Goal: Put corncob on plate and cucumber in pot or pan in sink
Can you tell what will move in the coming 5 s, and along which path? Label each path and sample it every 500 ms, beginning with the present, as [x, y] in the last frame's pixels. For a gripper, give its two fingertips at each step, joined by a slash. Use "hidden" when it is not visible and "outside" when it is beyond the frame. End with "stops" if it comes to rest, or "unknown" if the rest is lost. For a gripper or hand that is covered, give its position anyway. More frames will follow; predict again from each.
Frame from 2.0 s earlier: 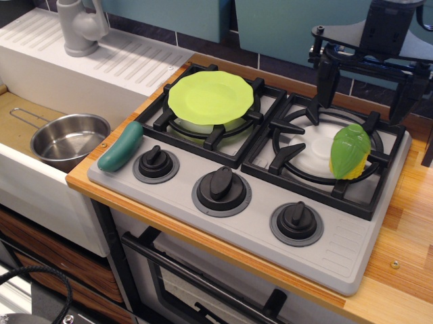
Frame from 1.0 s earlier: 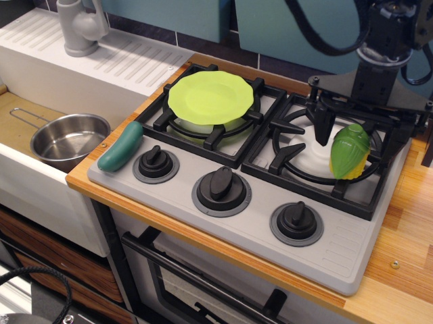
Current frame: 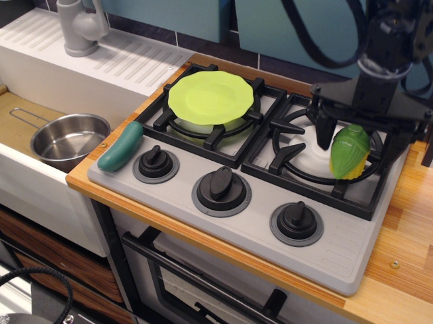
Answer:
toy corncob: [350, 152] [355, 152] [360, 137] [343, 108] [297, 80] [262, 68] [231, 56] [223, 50] [215, 45] [210, 45] [218, 70]
black robot gripper: [324, 148]/[384, 167] [332, 153]/[380, 166] [336, 136]/[387, 150] [318, 108]/[367, 124] [276, 80]/[317, 95] [244, 67]/[282, 82] [214, 55]/[248, 70] [206, 49]/[239, 64] [198, 43]/[229, 58] [194, 40]/[225, 56] [204, 52]/[241, 67]

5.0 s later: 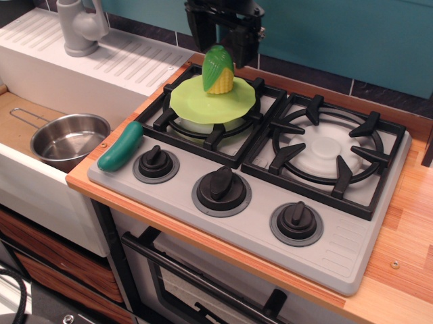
black robot gripper: [204, 52]/[241, 67] [202, 55]/[243, 72] [198, 22]/[245, 41] [200, 19]/[246, 39] [210, 21]/[257, 42] [135, 47]/[177, 73] [97, 74]/[139, 101] [80, 96]/[123, 119] [89, 120]/[131, 142] [97, 132]/[137, 152] [88, 134]/[127, 155]

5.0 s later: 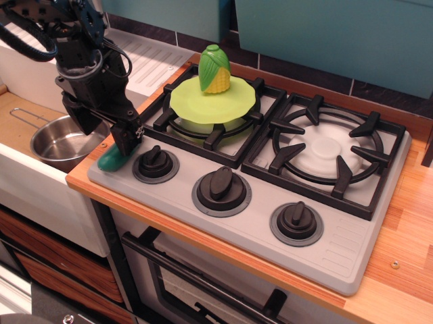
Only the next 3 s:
green toy cucumber: [122, 147] [118, 146] [113, 144] [97, 134] [78, 101] [67, 93] [60, 97]
black robot gripper: [88, 134]/[127, 155] [96, 137]/[129, 156] [107, 138]/[130, 152] [91, 131]/[113, 144] [75, 99]/[95, 111] [66, 91]/[84, 103] [57, 95]/[76, 106]

